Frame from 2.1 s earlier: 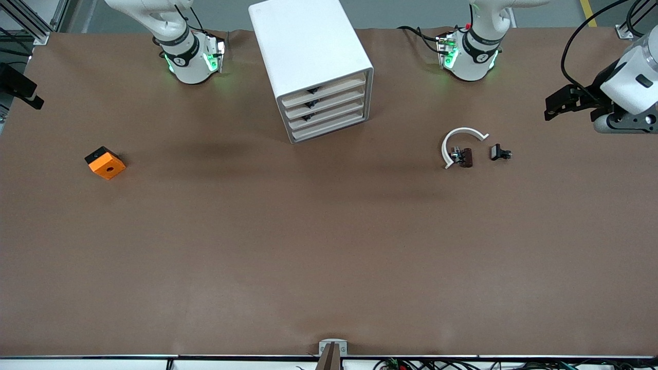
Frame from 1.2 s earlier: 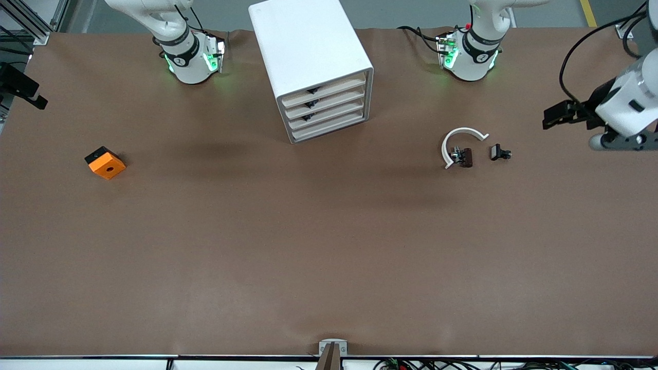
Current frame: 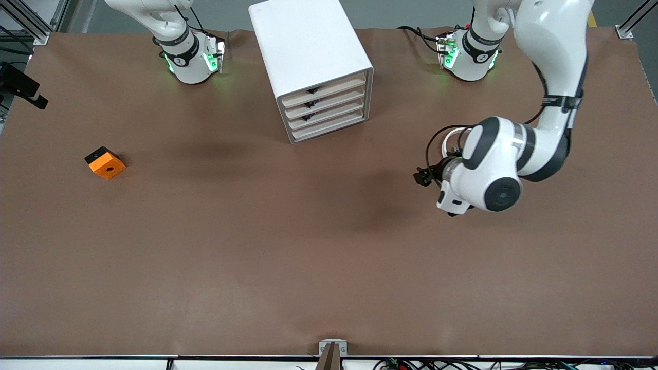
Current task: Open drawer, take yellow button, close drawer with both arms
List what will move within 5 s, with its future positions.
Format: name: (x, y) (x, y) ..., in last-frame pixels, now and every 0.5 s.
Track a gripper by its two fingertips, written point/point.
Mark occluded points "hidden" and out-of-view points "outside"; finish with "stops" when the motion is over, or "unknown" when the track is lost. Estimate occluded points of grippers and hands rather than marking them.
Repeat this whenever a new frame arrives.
white drawer: (318, 71) (318, 71) (318, 71) (318, 71) (318, 71) (318, 71) (318, 71) (318, 71) (319, 75) (322, 81) (326, 88)
robot's left gripper: (420, 170)/(447, 155) (398, 164)/(416, 142) (384, 139)/(396, 114) (373, 124)/(381, 100) (365, 115)/(369, 95) (355, 102)/(358, 83) (352, 93)/(353, 81) (353, 83)/(353, 79) (354, 81)/(354, 78) (357, 86)/(357, 83) (364, 97)/(364, 94)

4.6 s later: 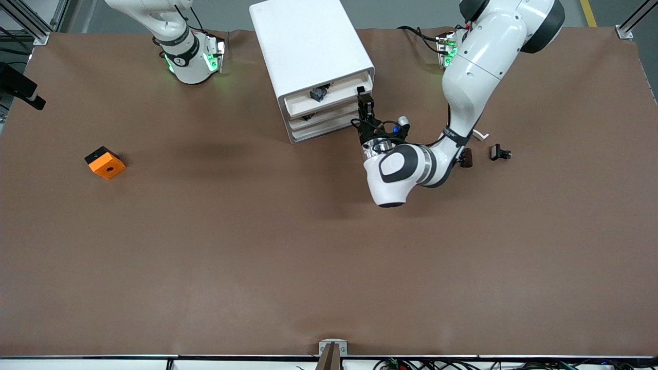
white drawer: (323, 83) (327, 90) (332, 99) (334, 104) stops
yellow button with black body: (321, 91) (325, 97) (332, 105) (335, 111) (334, 113) stops
robot's left gripper: (359, 90)/(359, 87) (364, 97)/(365, 95) (369, 106)/(370, 103) (373, 113)/(373, 110) (375, 116)/(376, 112) (380, 123)/(382, 111) (384, 130)/(392, 111) (392, 135)/(414, 112) (392, 152)/(419, 132) (375, 169)/(403, 152) (369, 173)/(397, 158)
robot's right gripper: (1, 102)/(42, 106) (0, 102)/(42, 106) (15, 114)/(56, 118) (61, 144)/(99, 145) (120, 127)/(153, 141) (177, 109)/(210, 124) (249, 90)/(278, 107) (300, 81)/(329, 96) (311, 103)/(338, 117) (312, 111)/(338, 125) (317, 113)/(343, 127)

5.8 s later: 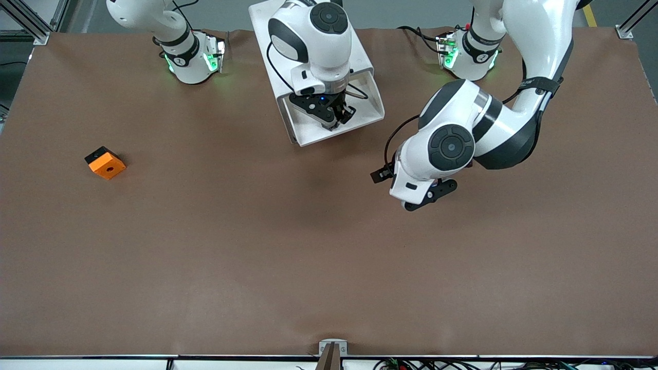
white drawer: (333, 107) (333, 107) (333, 107) (333, 107) (332, 105) (329, 99) (324, 89) (321, 78) (318, 71) stops
yellow button with black body: (332, 116) (314, 115) (227, 152) (166, 192) (153, 200) stops
robot's left gripper: (380, 174)/(410, 159) (379, 174)/(409, 160) (363, 167)/(391, 156) (353, 148)/(382, 139) (343, 138)/(372, 130) (336, 131)/(364, 122) (326, 118)/(353, 108) (320, 109)/(346, 98) (317, 106)/(343, 94) (320, 111)/(345, 98) (381, 139)/(411, 126)
robot's right gripper: (326, 118)/(337, 124) (304, 116)/(317, 122) (203, 163)/(218, 166) (158, 202)/(171, 205) (143, 205)/(154, 207) (136, 203)/(147, 205) (140, 203)/(151, 204) (132, 207)/(153, 208) (107, 202)/(136, 204) (57, 179)/(93, 181) (45, 171)/(85, 171)

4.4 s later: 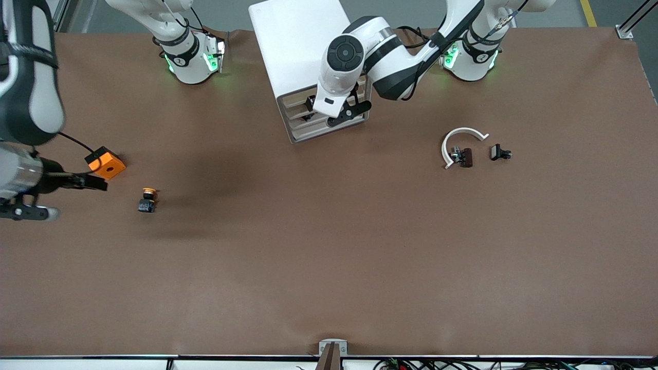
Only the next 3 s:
robot's left gripper: (317, 107)/(342, 95) (359, 134)/(387, 120) (436, 138)/(469, 129) (492, 127)/(528, 123) (546, 108)/(584, 106) (560, 102)/(601, 101) (558, 103)/(600, 101)
robot's right gripper: (73, 186)/(106, 188) (44, 171)/(83, 172) (24, 165)/(66, 166) (7, 146)/(50, 149) outside/(39, 133) outside/(41, 128) outside/(40, 128)

